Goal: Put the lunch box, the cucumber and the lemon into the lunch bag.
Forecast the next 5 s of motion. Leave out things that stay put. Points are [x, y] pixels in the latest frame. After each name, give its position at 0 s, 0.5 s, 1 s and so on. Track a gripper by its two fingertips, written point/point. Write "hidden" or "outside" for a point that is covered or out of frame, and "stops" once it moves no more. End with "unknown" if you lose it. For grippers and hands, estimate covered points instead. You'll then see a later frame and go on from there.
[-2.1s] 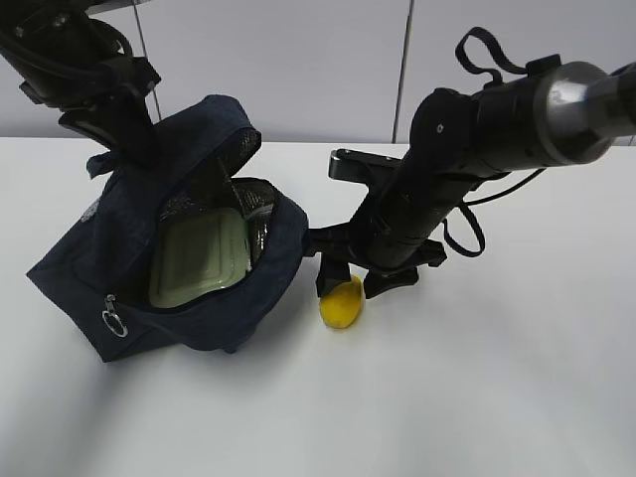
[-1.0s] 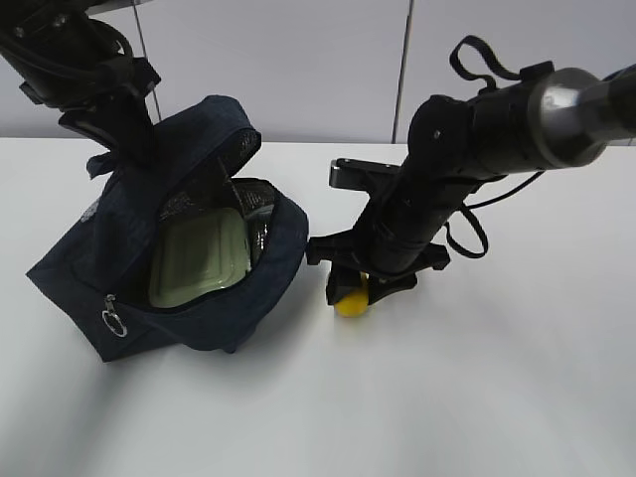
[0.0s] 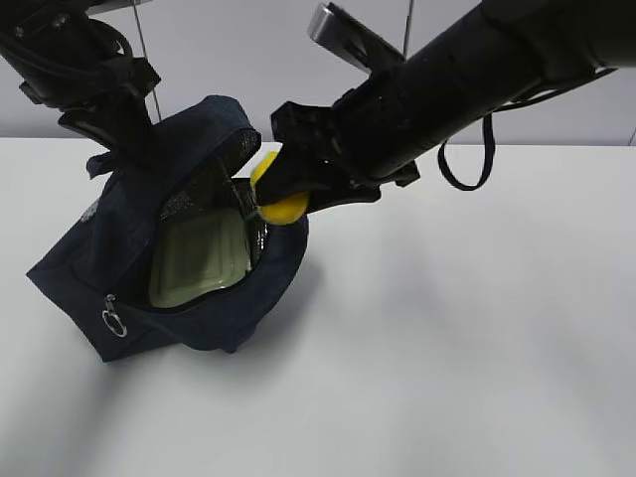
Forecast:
yellow lemon: [279, 189] [242, 208] [197, 230] [145, 263] [140, 272] [139, 273] [139, 273] [140, 274] [148, 279] hidden hidden
navy lunch bag: [174, 241] [174, 241] [174, 241] [174, 241] [174, 241] [173, 241] [172, 241] [174, 240] [188, 235] [250, 220] [311, 205]
green lunch box: [199, 257] [199, 257] [199, 257] [199, 257] [199, 258] [198, 258] [197, 259] [198, 258] [206, 252] [263, 235] [321, 218]
robot's left gripper: [153, 161]/[154, 161] [153, 161]/[154, 161] [157, 160]/[157, 160] [157, 160]/[157, 160] [157, 160]/[157, 160] [157, 160]/[157, 160] [157, 160]/[157, 160] [157, 160]/[157, 160] [165, 158]/[165, 158] [212, 148]/[213, 148] [288, 125]/[289, 125]
robot's right gripper: [264, 199]/[294, 207] [219, 210]/[245, 222] [206, 209]/[242, 225] [205, 210]/[243, 226] [256, 224]/[295, 231] [270, 273]/[307, 283] [256, 269]/[289, 285] [272, 272]/[274, 273] [276, 239]/[276, 239] [342, 165]/[343, 166] [390, 141]/[391, 141]

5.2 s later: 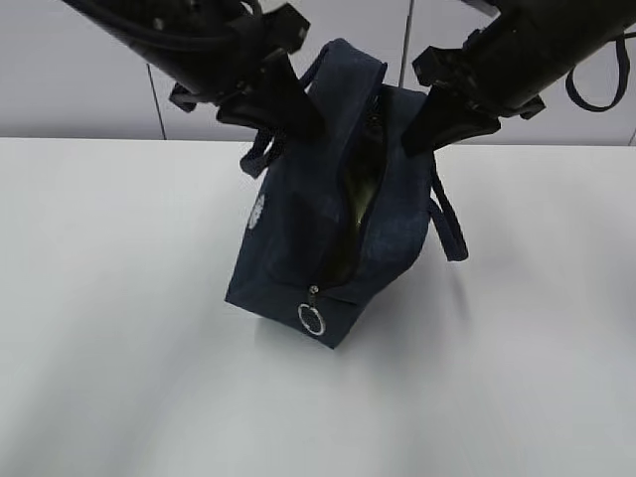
navy lunch bag: [336, 199] [367, 230] [380, 249] [378, 258] stops
green lunch box: [344, 212] [371, 244] [382, 263] [384, 272] stops
robot's left gripper: [313, 130]/[314, 129] [348, 187]/[349, 187] [355, 202]/[356, 202] [340, 202]/[362, 195] [318, 218]/[348, 215] [242, 161]/[271, 163] [212, 113]/[242, 118] [233, 108]/[262, 115] [266, 86]/[298, 95] [223, 186]/[253, 203] [201, 237]/[230, 255]
robot's right gripper: [404, 147]/[405, 148] [426, 164]/[427, 164] [421, 177]/[422, 177] [404, 170]/[428, 172] [399, 131]/[425, 134] outside/[452, 0] outside outside outside [622, 223]/outside [570, 388]/[599, 365]

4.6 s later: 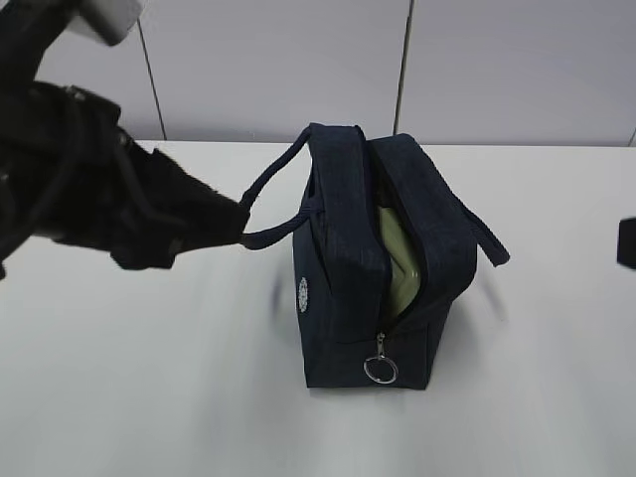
robot's left gripper: [214, 199]/[243, 217] [201, 236]/[230, 254] stops
robot's right gripper: [615, 247]/outside [561, 399]/[589, 374] [532, 369]/[556, 352] [460, 402]/[485, 379] [416, 397]/[437, 373] [390, 391]/[411, 366] [384, 383]/[407, 361] [359, 397]/[382, 376] [363, 385]/[374, 376] [368, 382]/[370, 380] [358, 397]/[369, 389]

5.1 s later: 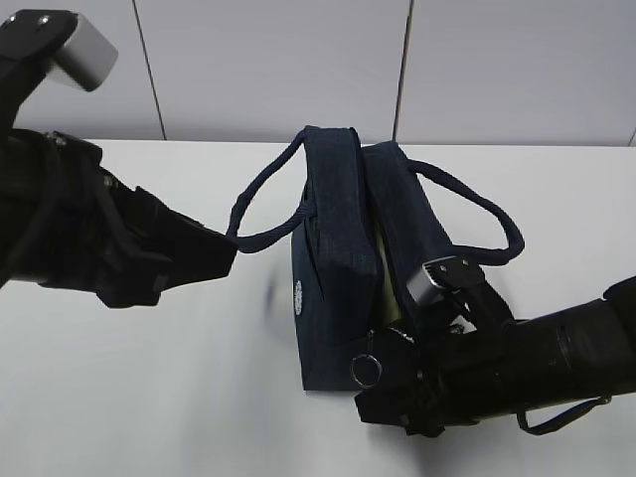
robot's left gripper: [204, 237]/[230, 252] [204, 238]/[230, 253] [204, 240]/[230, 255] [204, 240]/[230, 255] [204, 238]/[229, 252] [205, 231]/[230, 245] [203, 229]/[228, 244] [202, 228]/[227, 244] [201, 235]/[225, 250] [198, 236]/[222, 253] [180, 282]/[204, 300]
robot's right gripper: [357, 408]/[369, 400] [355, 419]/[367, 410] [366, 380]/[379, 370] [411, 371]/[425, 361] [425, 398]/[439, 385] [382, 396]/[400, 381] [372, 385]/[390, 372] [358, 391]/[372, 381] [357, 376]/[359, 375] [350, 375]/[350, 375] [342, 375]/[342, 375]

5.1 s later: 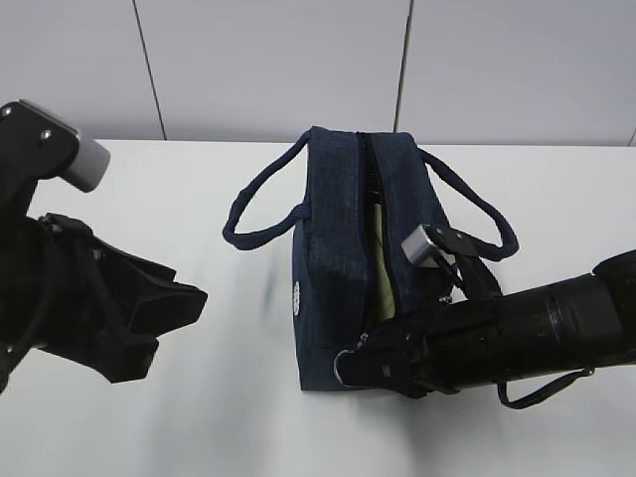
navy lunch bag: [367, 257] [358, 258] [343, 270] [340, 272] [336, 275] [325, 284] [316, 292] stops
robot's left gripper: [180, 282]/[203, 299] [195, 297]/[219, 312] [195, 296]/[219, 312] [195, 297]/[218, 313] [195, 298]/[218, 313] [194, 303]/[218, 319] [194, 306]/[217, 323] [198, 322]/[221, 338] [198, 303]/[229, 323] [194, 333]/[227, 362] [231, 332]/[265, 367]
robot's right gripper: [341, 375]/[341, 375] [327, 374]/[327, 374] [306, 371]/[306, 371] [300, 371]/[300, 371] [300, 358]/[300, 358] [299, 332]/[299, 332] [295, 288]/[295, 288] [301, 286]/[301, 286] stops

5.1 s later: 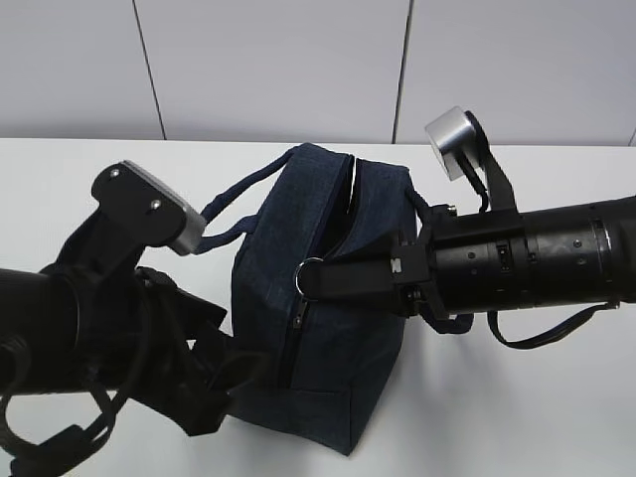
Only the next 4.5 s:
robot's left gripper: [234, 323]/[269, 357] [238, 322]/[273, 351] [257, 322]/[258, 323] [256, 335]/[256, 335] [254, 347]/[254, 348] [254, 352]/[254, 352] [252, 360]/[252, 360] [251, 366]/[251, 366] stops
robot's right gripper: [303, 286]/[303, 286] [301, 286]/[301, 286] [299, 280]/[299, 280] [292, 236]/[292, 236] [302, 205]/[302, 205] [314, 181]/[314, 181] [323, 155]/[323, 155] [328, 151]/[328, 151] [341, 134]/[341, 134] [339, 143]/[339, 143]

